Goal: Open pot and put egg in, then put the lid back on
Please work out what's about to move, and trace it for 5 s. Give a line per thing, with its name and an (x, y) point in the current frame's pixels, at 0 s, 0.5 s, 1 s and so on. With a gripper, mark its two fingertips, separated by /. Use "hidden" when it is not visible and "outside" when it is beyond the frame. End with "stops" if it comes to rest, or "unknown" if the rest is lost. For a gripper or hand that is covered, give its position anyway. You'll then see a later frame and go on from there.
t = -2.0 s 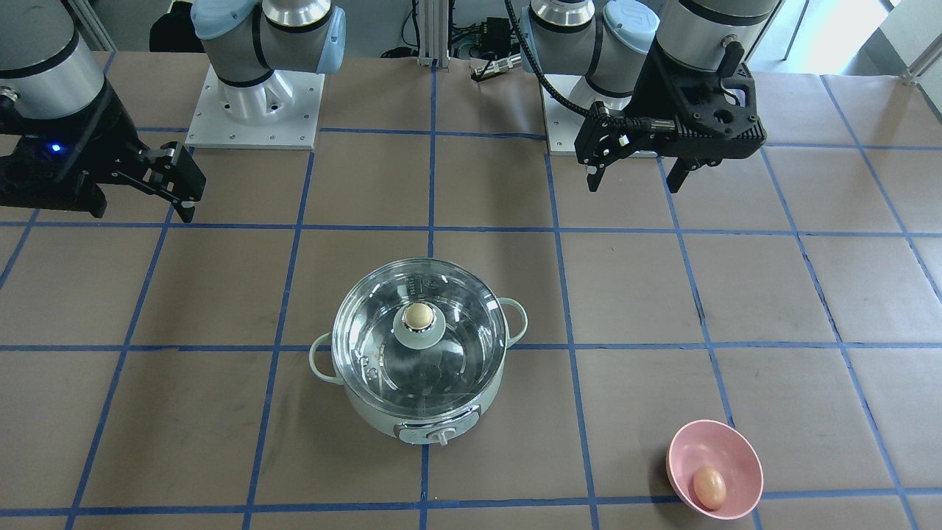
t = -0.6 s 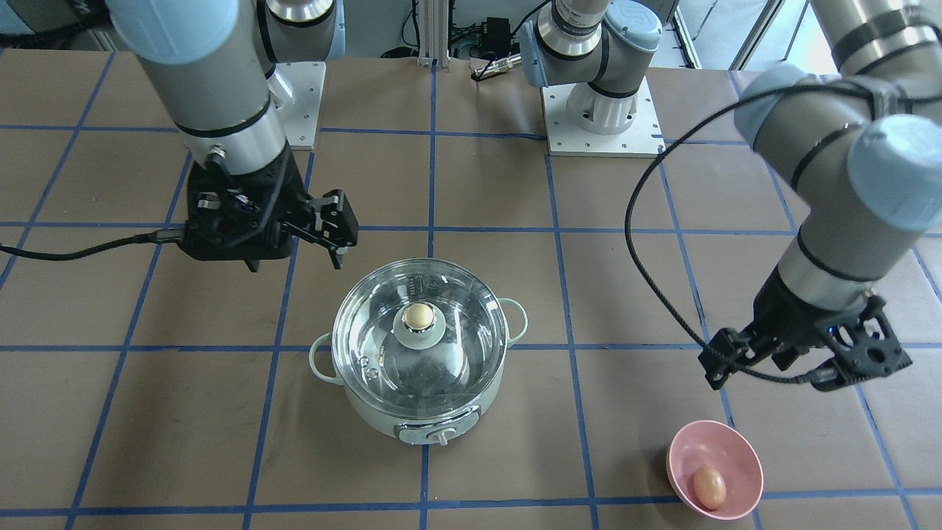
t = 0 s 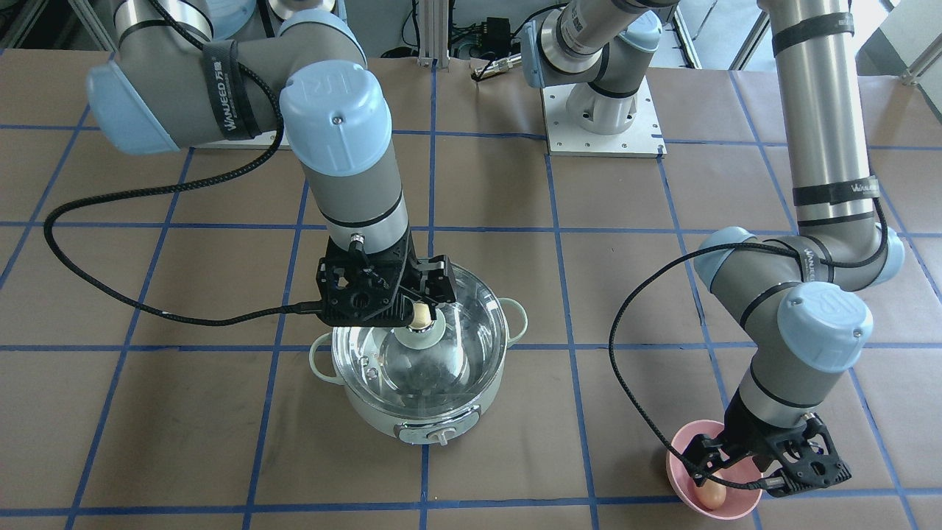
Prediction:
glass pot lid: (419, 333) (419, 333) (419, 333) (418, 332) (375, 313) (332, 294) (234, 262) (157, 241) (146, 239) (147, 237) (185, 236)
brown egg: (709, 486) (709, 486) (710, 486) (714, 486) (719, 477) (725, 469) (638, 421) (500, 363) (446, 344) (440, 344) (449, 345)
robot's left gripper: (754, 467)/(698, 480) (745, 474)/(689, 486) (741, 472)/(686, 484) (723, 476)/(693, 482) (720, 475)/(693, 481) (733, 449)/(705, 455) (657, 397)/(626, 402) (494, 345)/(462, 345) (463, 331)/(420, 328) (537, 264)/(467, 262) (633, 172)/(559, 176)
robot's right gripper: (432, 311)/(364, 311) (448, 321)/(384, 321) (449, 322)/(389, 322) (437, 324)/(403, 323) (426, 304)/(390, 303) (327, 265)/(287, 266) (213, 231)/(170, 231) (172, 225)/(128, 225) (166, 222)/(122, 221) (169, 220)/(126, 220) (225, 214)/(182, 217)

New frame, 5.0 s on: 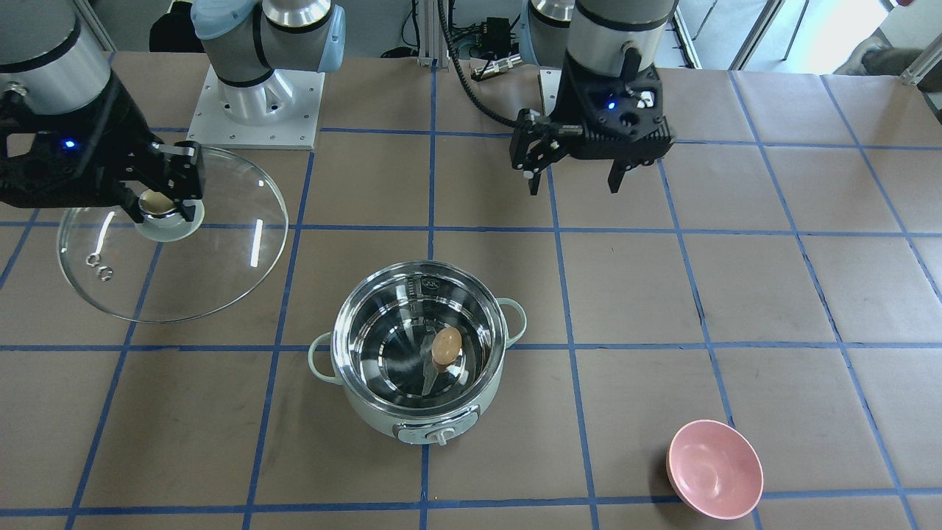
glass pot lid: (172, 234) (303, 261) (365, 291) (389, 309) (405, 317) (421, 325) stops
brown egg: (446, 346) (468, 338) stops
robot's left gripper: (626, 177)/(553, 180) (661, 172)/(589, 174) (669, 176)/(598, 177) stops
robot's right gripper: (215, 215)/(172, 216) (327, 238)/(286, 243) (385, 269)/(347, 274) (417, 297)/(381, 302) (434, 311)/(399, 316) (440, 313)/(406, 318) stops

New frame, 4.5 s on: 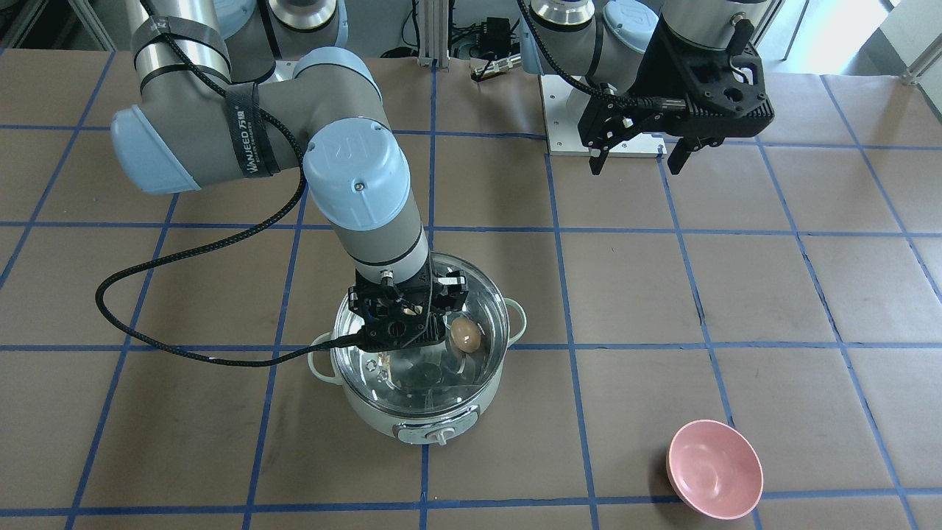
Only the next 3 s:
robot's right gripper: (441, 317)/(407, 321) (440, 317)/(406, 322) (448, 311)/(397, 318) (423, 281)/(355, 288) (290, 244)/(212, 246) (234, 216)/(152, 213) (232, 205)/(151, 203)

